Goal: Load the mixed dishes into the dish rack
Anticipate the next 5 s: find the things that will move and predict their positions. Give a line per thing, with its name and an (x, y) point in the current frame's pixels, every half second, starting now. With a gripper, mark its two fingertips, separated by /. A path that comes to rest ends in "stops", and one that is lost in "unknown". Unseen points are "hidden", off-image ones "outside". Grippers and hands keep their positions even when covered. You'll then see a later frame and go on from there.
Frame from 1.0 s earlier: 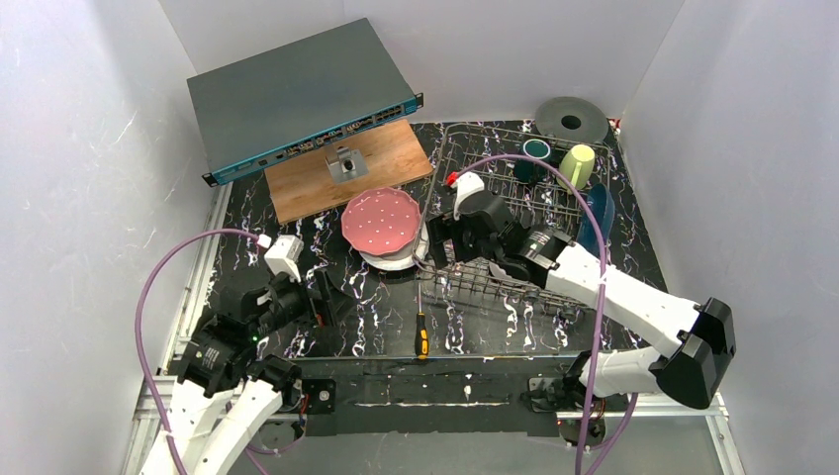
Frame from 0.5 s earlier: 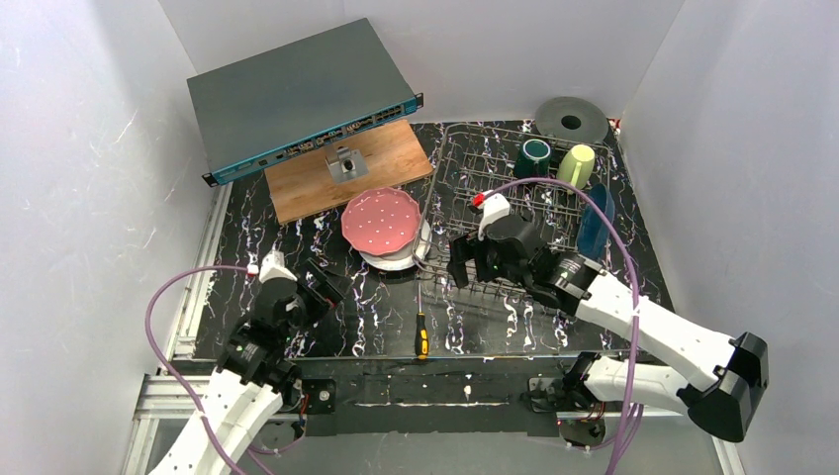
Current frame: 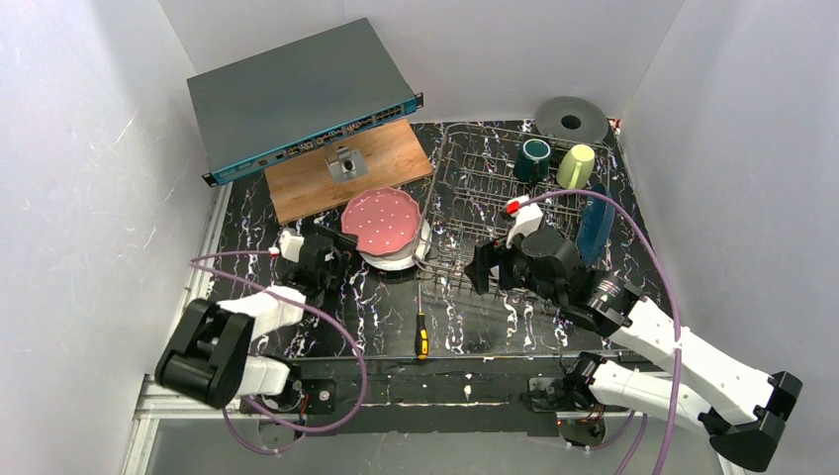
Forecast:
pink polka-dot plate: (381, 220) (381, 220) (380, 221) (374, 223) (355, 235) (356, 268) (368, 294) (376, 304) stops
robot's left gripper: (341, 263)/(356, 238) (345, 240)/(351, 226) (352, 231)/(353, 228) (345, 230)/(347, 227) (313, 225)/(316, 223) (323, 256)/(326, 255) (323, 286)/(327, 285) (341, 289)/(344, 287) (346, 281)/(348, 280) (349, 279)/(352, 279) (336, 282)/(353, 278)
robot's right gripper: (466, 268)/(502, 254) (472, 266)/(509, 253) (472, 267)/(508, 254) (470, 268)/(507, 255) (461, 273)/(496, 260) (434, 267)/(467, 253) (412, 262)/(441, 254) (396, 264)/(419, 267) (394, 274)/(412, 279) (396, 287)/(403, 290) (393, 291)/(397, 293)

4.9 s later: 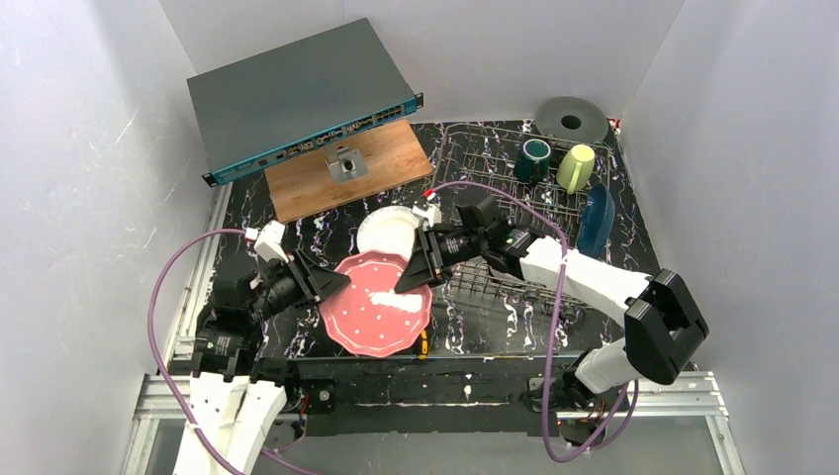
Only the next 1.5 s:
pink polka-dot plate: (375, 303) (376, 290) (431, 245) (486, 210)
robot's left gripper: (343, 279)/(349, 278) (316, 277)/(343, 272) (278, 288)/(314, 283) (291, 291)/(325, 289)
robot's right gripper: (395, 290)/(399, 292) (397, 279)/(402, 282) (454, 241)/(461, 245) (562, 204)/(572, 209)

